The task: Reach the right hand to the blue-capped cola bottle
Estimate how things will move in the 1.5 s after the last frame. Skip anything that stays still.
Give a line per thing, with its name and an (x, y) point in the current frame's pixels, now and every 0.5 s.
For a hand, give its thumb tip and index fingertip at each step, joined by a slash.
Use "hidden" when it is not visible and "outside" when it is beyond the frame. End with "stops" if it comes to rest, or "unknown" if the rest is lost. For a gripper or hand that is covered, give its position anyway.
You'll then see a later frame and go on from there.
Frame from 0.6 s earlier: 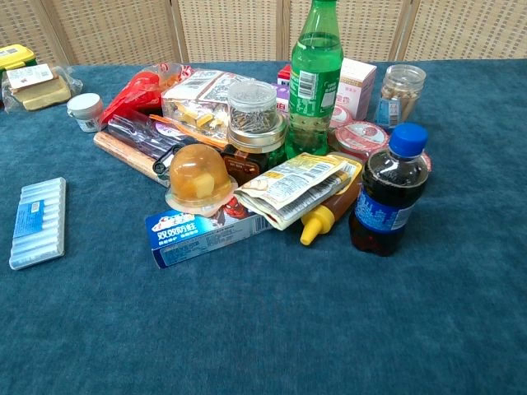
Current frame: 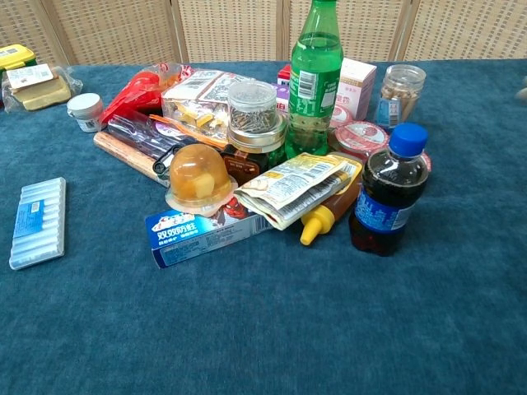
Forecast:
five-fingered robot hand: (525, 212)/(517, 95) (441, 221)/(429, 107) (393, 221)/(388, 115) (384, 208)/(381, 159)

